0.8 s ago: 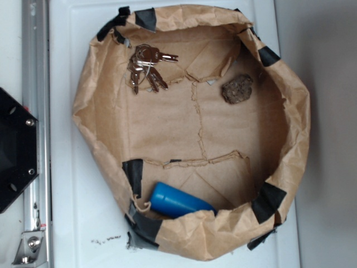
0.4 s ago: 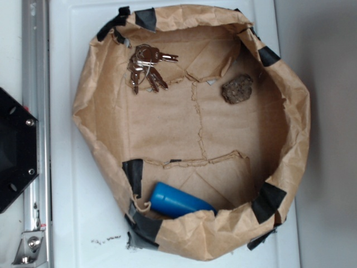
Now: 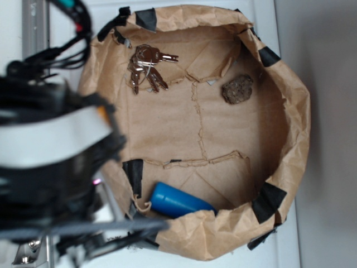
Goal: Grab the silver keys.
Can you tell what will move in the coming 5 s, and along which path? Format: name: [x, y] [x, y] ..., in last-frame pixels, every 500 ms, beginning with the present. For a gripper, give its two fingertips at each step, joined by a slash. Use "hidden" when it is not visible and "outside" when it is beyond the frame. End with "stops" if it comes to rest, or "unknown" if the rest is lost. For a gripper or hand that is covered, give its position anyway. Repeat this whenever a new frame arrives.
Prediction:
black robot gripper: [70, 126]/[102, 195] [120, 56]/[153, 121] [129, 52]/[162, 113] [137, 49]/[169, 107] [141, 49]/[174, 107] [148, 73]/[187, 119] [146, 62]/[182, 102] [142, 55]/[177, 94] [133, 51]/[170, 90] [128, 49]/[166, 86] [126, 49]/[163, 84]

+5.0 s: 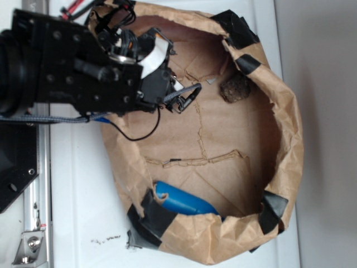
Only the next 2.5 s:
black robot gripper: [126, 49]/[163, 84] [132, 56]/[157, 80] [138, 63]/[150, 75] [141, 66]/[149, 74] [147, 67]/[154, 74] [146, 75]/[154, 84]

